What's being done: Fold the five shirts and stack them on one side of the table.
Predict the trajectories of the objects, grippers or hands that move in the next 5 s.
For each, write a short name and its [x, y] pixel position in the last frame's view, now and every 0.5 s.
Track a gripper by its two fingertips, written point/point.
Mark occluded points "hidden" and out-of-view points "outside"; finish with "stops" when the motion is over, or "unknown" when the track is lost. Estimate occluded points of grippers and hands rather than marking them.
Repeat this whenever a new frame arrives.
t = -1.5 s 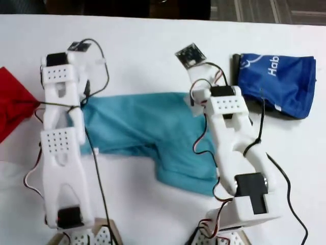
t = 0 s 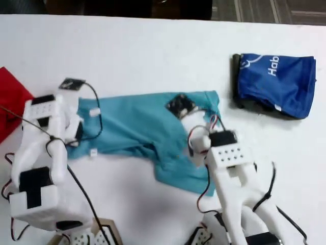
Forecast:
left gripper: [75, 146]/[71, 144] [75, 147]/[71, 145] [75, 148]/[71, 145] [75, 148]/[71, 145] [75, 148]/[71, 145] [75, 148]/[71, 145] [75, 148]/[71, 145] [75, 150]/[70, 148] [67, 132]/[62, 130] [82, 112]/[75, 111] [78, 106]/[71, 106]
right gripper: [197, 155]/[202, 153] [198, 168]/[203, 165] [200, 182]/[204, 178] [204, 176]/[208, 172] [209, 175]/[212, 171] [209, 175]/[213, 171] [211, 185]/[215, 180] [212, 189]/[215, 185] [219, 173]/[223, 169] [203, 134]/[208, 131] [193, 106]/[198, 103]

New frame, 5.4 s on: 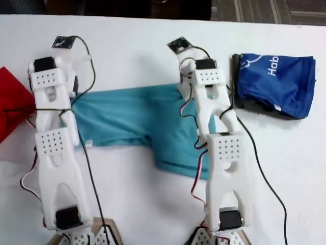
teal shirt: [152, 124] [151, 124] [151, 124] [149, 124] [146, 124] [146, 124] [150, 125] [148, 125] [148, 125] [148, 125] [144, 123]
left gripper: [73, 101]/[67, 101] [68, 98]/[62, 98] [83, 115]/[76, 114] [78, 140]/[73, 138] [75, 141]/[70, 139] [74, 142]/[69, 140] [83, 141]/[77, 139] [81, 143]/[76, 141] stops
right gripper: [191, 96]/[196, 93] [192, 84]/[197, 81] [159, 97]/[164, 94] [156, 125]/[161, 121] [161, 130]/[167, 126] [191, 134]/[196, 130] [213, 130]/[218, 128] [207, 133]/[212, 130] [187, 176]/[191, 172] [184, 175]/[189, 168] [187, 159]/[192, 152]

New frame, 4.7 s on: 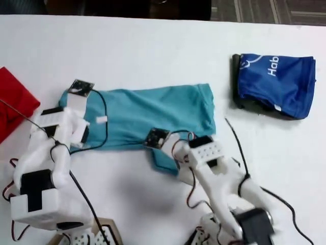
teal shirt: [148, 125] [142, 121] [138, 117] [137, 115] [137, 115] [137, 115] [136, 116] stops
left gripper: [79, 143]/[74, 141] [79, 143]/[74, 141] [79, 143]/[74, 141] [79, 143]/[74, 141] [79, 143]/[74, 141] [79, 143]/[74, 141] [78, 146]/[73, 144] [75, 148]/[70, 145] [71, 142]/[66, 140] [64, 139]/[54, 139] [73, 136]/[58, 139]
right gripper: [183, 174]/[188, 166] [190, 149]/[194, 143] [194, 123]/[197, 120] [193, 101]/[197, 99] [189, 101]/[193, 98] [170, 112]/[175, 108] [162, 103]/[167, 100] [167, 96]/[172, 92] [181, 85]/[186, 82] [189, 79]/[194, 76] [194, 82]/[200, 79]

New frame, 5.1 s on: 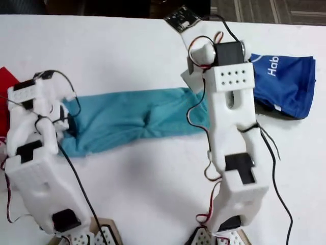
teal shirt: [135, 118] [131, 119] [127, 119] [120, 118] [137, 116] [152, 114] [157, 113] stops
left gripper: [74, 136]/[59, 139] [66, 134]/[56, 137] [58, 133]/[53, 135] [61, 122]/[57, 122] [111, 111]/[106, 109] [155, 108]/[150, 104] [176, 104]/[172, 101] [167, 98]/[163, 95] [180, 123]/[176, 118] [190, 123]/[186, 119] [167, 104]/[163, 101]
right gripper: [196, 82]/[201, 79] [205, 98]/[210, 95] [215, 114]/[220, 112] [223, 150]/[228, 148] [228, 167]/[233, 165] [228, 167]/[233, 166] [228, 167]/[233, 166] [228, 167]/[233, 166] [236, 168]/[241, 167] [244, 168]/[249, 169] [244, 168]/[250, 169]

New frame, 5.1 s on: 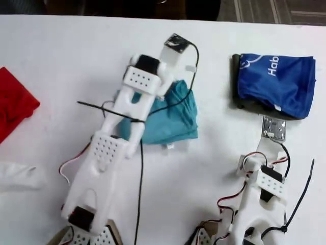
left gripper: [161, 100]/[156, 97] [186, 107]/[182, 103] [162, 95]/[157, 92] [139, 98]/[134, 95] [134, 98]/[129, 96] [132, 97]/[127, 95] [131, 98]/[126, 96] [130, 98]/[125, 96] [123, 95]/[118, 93] [123, 115]/[118, 113] [125, 134]/[120, 132]
right gripper: [244, 168]/[250, 169] [244, 168]/[250, 169] [242, 164]/[247, 165] [202, 145]/[207, 143] [195, 135]/[200, 132] [197, 129]/[202, 126] [193, 132]/[198, 130] [191, 136]/[196, 134] [198, 114]/[203, 112] [198, 92]/[203, 91] [190, 91]/[196, 89]

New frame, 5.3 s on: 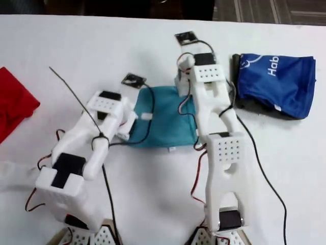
teal shirt: [160, 116] [160, 116] [160, 116] [160, 116] [160, 117] [159, 118] [161, 114] [204, 97] [256, 81] [275, 79] [276, 80]
left gripper: [125, 139]/[120, 136] [126, 135]/[121, 132] [114, 136]/[109, 133] [99, 138]/[94, 136] [91, 138]/[86, 137] [86, 138]/[81, 137] stops
right gripper: [186, 95]/[191, 93] [195, 91]/[200, 89] [196, 83]/[202, 82] [192, 82]/[199, 80] [174, 107]/[186, 104] [169, 116]/[177, 113] [174, 109]/[178, 106] [214, 91]/[219, 88] [269, 78]/[273, 76] [295, 81]/[299, 79] [295, 83]/[299, 81]

